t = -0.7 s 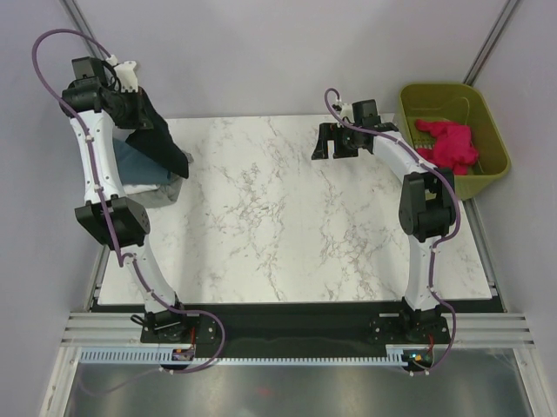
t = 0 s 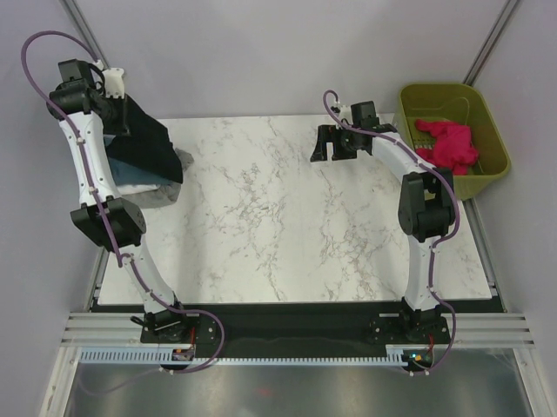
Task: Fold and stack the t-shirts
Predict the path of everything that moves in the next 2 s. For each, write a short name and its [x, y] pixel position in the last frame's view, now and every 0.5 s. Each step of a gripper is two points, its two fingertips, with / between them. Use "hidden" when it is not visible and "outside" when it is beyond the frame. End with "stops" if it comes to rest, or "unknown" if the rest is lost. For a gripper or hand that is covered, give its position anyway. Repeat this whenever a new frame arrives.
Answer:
black t-shirt: [144, 145] [137, 150] [130, 155] stops
robot's left gripper: [128, 133]/[128, 133] [109, 140]/[109, 140] [94, 138]/[110, 143] [142, 103]/[168, 117] [210, 116]/[234, 118]
robot's right gripper: [311, 160]/[331, 159] [312, 166]/[331, 165] [312, 171]/[332, 170] [308, 173]/[328, 171] [338, 110]/[367, 106]

